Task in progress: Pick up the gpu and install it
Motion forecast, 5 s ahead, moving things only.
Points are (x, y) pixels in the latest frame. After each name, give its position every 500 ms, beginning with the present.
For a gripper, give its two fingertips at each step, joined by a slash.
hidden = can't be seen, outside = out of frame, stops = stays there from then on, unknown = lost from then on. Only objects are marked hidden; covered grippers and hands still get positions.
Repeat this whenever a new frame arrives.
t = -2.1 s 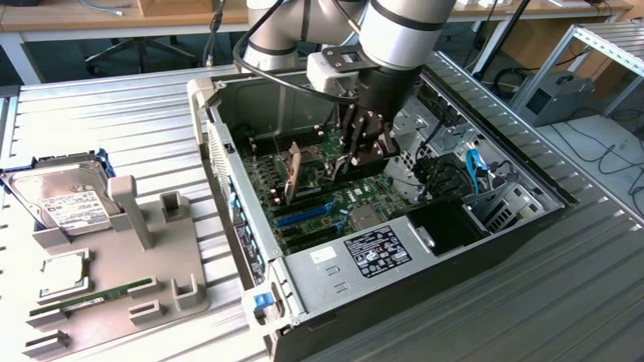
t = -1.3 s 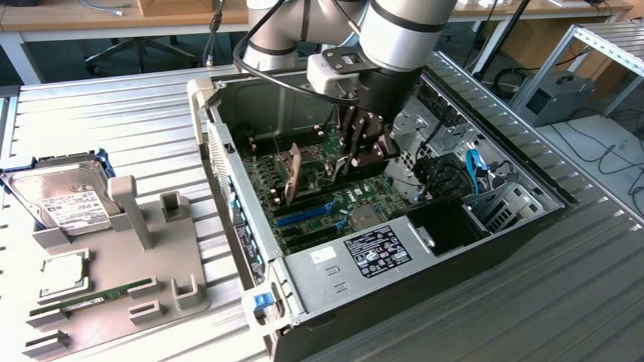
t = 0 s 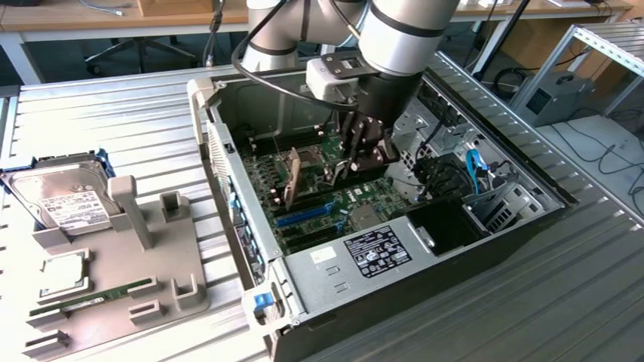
graphics card with metal bracket: (336, 185) (333, 186) (330, 188) (329, 189) (327, 192) (326, 193) (326, 194) (325, 195) (322, 198) (319, 200) (314, 204)
gripper: (345, 165)/(350, 174) (342, 167)/(347, 175) (340, 168)/(345, 176) (339, 169)/(344, 178) (338, 171)/(343, 180) (337, 172)/(341, 181) (336, 173)/(341, 182) (335, 174)/(340, 183) (332, 177)/(337, 186) (330, 181)/(335, 189) (325, 184)/(330, 192)

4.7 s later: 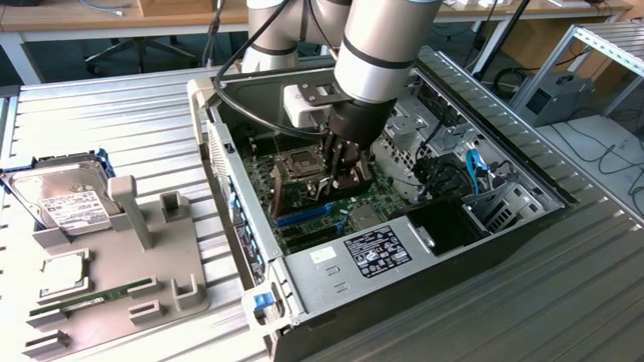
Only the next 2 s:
graphics card with metal bracket: (318, 201) (311, 205) (306, 208) (302, 211) (298, 214)
gripper: (329, 182)/(333, 190) (323, 185)/(327, 193) (318, 188)/(322, 197) (313, 191)/(317, 200) (310, 194)/(314, 202)

